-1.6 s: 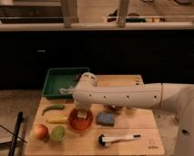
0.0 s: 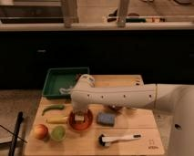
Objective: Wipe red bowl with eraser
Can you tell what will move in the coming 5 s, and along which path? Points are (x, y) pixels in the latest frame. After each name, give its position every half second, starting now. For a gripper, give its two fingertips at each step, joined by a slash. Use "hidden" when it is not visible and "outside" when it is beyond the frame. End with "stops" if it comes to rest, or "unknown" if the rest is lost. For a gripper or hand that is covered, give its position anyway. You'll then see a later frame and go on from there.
white block eraser: (79, 118) (80, 118) (80, 118) (80, 118) (80, 118) (80, 118) (79, 121) (83, 125) (87, 122) (82, 117) (76, 120)
robot's right gripper: (78, 113)/(77, 113) (78, 114)/(77, 114) (79, 115)/(78, 115) (79, 115)/(78, 115) (81, 115)/(79, 115) (78, 115)/(77, 115) (75, 118)/(73, 119) (81, 123)/(80, 124) (85, 119)/(84, 119) (79, 113)/(78, 113) (72, 117)/(71, 117)

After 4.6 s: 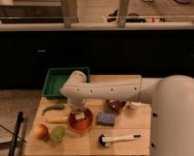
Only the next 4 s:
red bowl: (80, 120) (80, 120) (80, 120) (80, 120) (80, 120) (80, 120) (79, 120) (78, 122) (78, 123)
white block eraser: (80, 116) (75, 121) (84, 126) (87, 121) (84, 117) (80, 121) (84, 127) (90, 126) (86, 120)
robot's right gripper: (77, 113)/(76, 113) (72, 118)/(71, 119) (81, 124)/(79, 125) (86, 119)/(85, 119) (80, 113)/(78, 114) (76, 118)/(75, 118) (80, 127)/(78, 128) (87, 123)/(86, 124) (82, 118)/(81, 118)

